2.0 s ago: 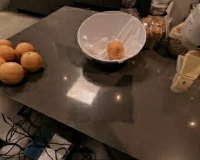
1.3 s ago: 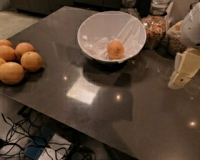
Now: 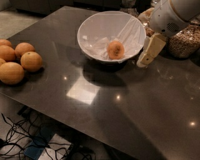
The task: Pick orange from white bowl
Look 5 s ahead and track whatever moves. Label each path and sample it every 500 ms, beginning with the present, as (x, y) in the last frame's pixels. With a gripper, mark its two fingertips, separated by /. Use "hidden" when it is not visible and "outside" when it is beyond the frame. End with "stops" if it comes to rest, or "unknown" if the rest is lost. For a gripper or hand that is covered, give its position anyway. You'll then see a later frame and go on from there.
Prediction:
robot gripper: (140, 65)/(139, 18) (137, 64)/(141, 18) (130, 61)/(138, 18) (123, 58)/(133, 17) (119, 57)/(130, 18) (115, 57)/(126, 19) (112, 57)/(123, 20) (113, 54)/(124, 21) (114, 52)/(124, 20) (115, 50)/(123, 23) (115, 51)/(123, 28)

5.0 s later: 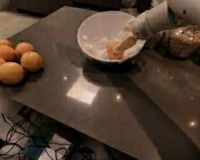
orange: (116, 50) (116, 50) (115, 50) (115, 50) (115, 50) (115, 50) (115, 50) (110, 47) (108, 44) (110, 41) (116, 37)
robot gripper: (115, 51)/(123, 28) (114, 54)/(121, 32) (112, 55)/(119, 35) (111, 56)/(117, 37) (109, 58)/(114, 40) (110, 57)/(114, 40) (110, 57)/(114, 41) (106, 52)/(108, 36) (106, 49)/(106, 32) (108, 45)/(108, 29) (112, 39)/(114, 26)

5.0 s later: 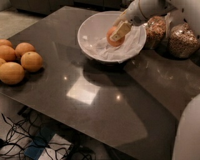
orange: (116, 37) (117, 40) (118, 41) (118, 41) (117, 42) (115, 42) stops
robot gripper: (112, 39)/(114, 26) (115, 37)/(116, 29) (116, 36)/(117, 30) (116, 35)/(117, 30) (116, 38)/(122, 20) (115, 40)/(125, 13) (114, 39)/(121, 19) (113, 40)/(118, 23) (113, 42)/(117, 27) (114, 45)/(117, 30) (112, 47)/(116, 32)

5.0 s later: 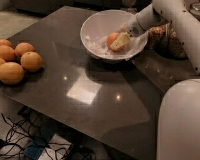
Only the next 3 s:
orange: (115, 42) (115, 42) (114, 42) (114, 42) (117, 40) (121, 37) (124, 35)
robot gripper: (112, 47)/(116, 32) (111, 48)/(116, 34) (110, 49)/(115, 35) (110, 48)/(115, 35) (113, 46)/(118, 32) (118, 44)/(121, 29) (120, 42)/(123, 26)

